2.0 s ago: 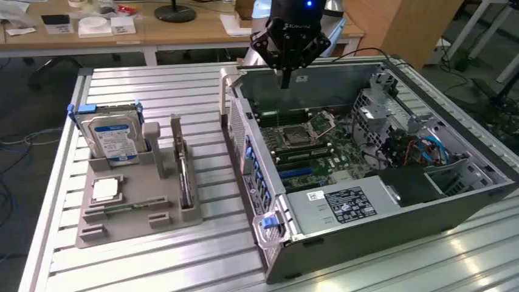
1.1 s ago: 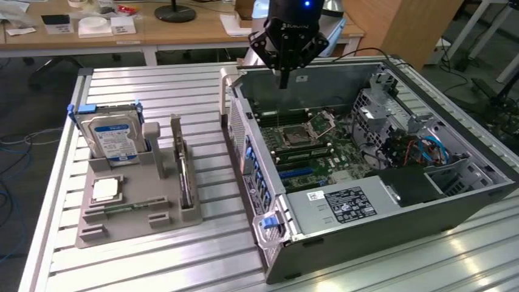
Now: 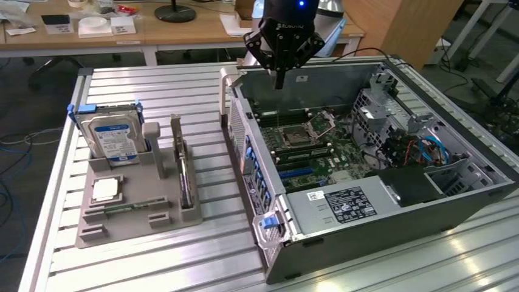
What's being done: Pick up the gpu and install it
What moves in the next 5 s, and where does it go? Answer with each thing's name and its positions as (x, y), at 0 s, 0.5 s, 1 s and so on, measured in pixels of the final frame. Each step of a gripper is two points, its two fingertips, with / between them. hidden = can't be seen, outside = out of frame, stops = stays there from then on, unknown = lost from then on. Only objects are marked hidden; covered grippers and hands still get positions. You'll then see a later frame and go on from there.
gripper: (277, 87)/(276, 87) (275, 87)/(275, 87) (273, 87)/(273, 87) (272, 88)/(272, 88) (271, 88)/(271, 88) (269, 88)/(269, 88) (268, 88)/(267, 88) (266, 88)/(266, 88) stops

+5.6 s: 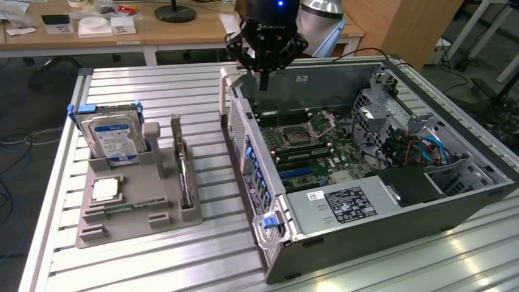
gripper: (261, 89)/(261, 89) (260, 89)/(260, 89) (259, 89)/(259, 89) (258, 89)/(258, 89) (257, 89)/(256, 89) (255, 89)/(255, 89) (254, 89)/(254, 89) (253, 90)/(252, 90) stops

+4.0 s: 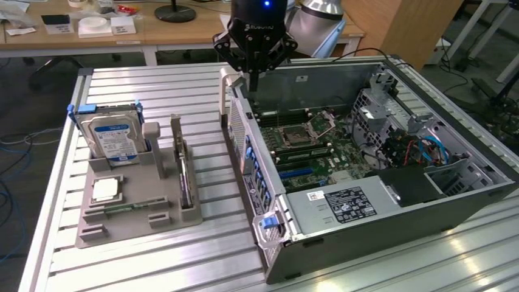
gripper: (251, 90)/(251, 90) (250, 90)/(250, 90) (249, 90)/(249, 90) (248, 90)/(247, 90) (246, 90)/(246, 90) (245, 90)/(245, 90) (243, 91)/(243, 91) (242, 91)/(241, 91) stops

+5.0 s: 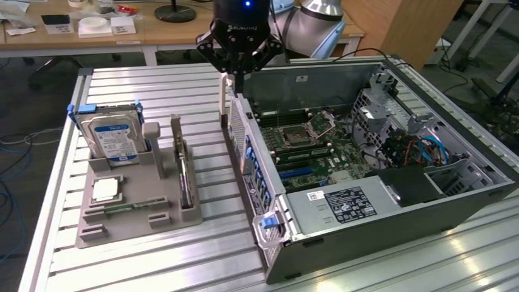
gripper: (238, 91)/(238, 91) (237, 91)/(236, 91) (235, 92)/(235, 92) (234, 92)/(234, 92) (233, 92)/(232, 92) (231, 92)/(231, 92) (230, 92)/(229, 92) (228, 93)/(228, 93) stops

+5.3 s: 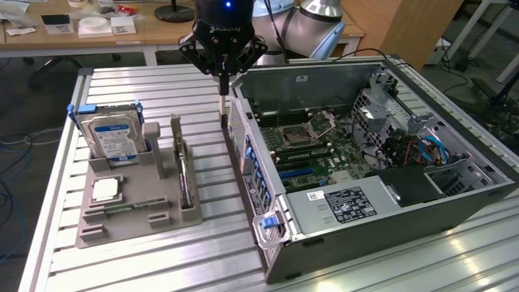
gripper: (224, 93)/(223, 93) (222, 94)/(222, 94) (221, 94)/(221, 94) (219, 94)/(219, 94) (218, 94)/(218, 94) (217, 95)/(216, 95) (215, 95)/(215, 95) (213, 95)/(213, 95) (211, 95)/(211, 95) (209, 96)/(208, 96) (206, 96)/(206, 96)

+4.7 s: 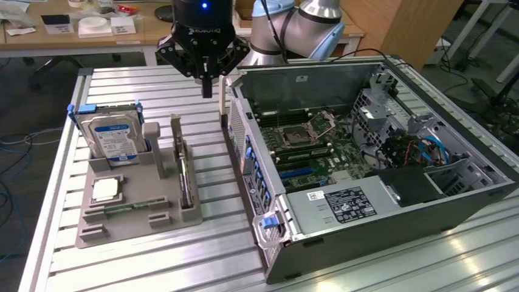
gripper: (208, 96)/(207, 96) (205, 96)/(205, 96) (203, 97)/(203, 97) (201, 97)/(201, 97) (199, 97)/(198, 97) (196, 98)/(196, 98) (194, 98)/(193, 98) (191, 99)/(190, 99) (188, 99)/(187, 99) (185, 101)/(184, 101) (183, 102)/(182, 102)

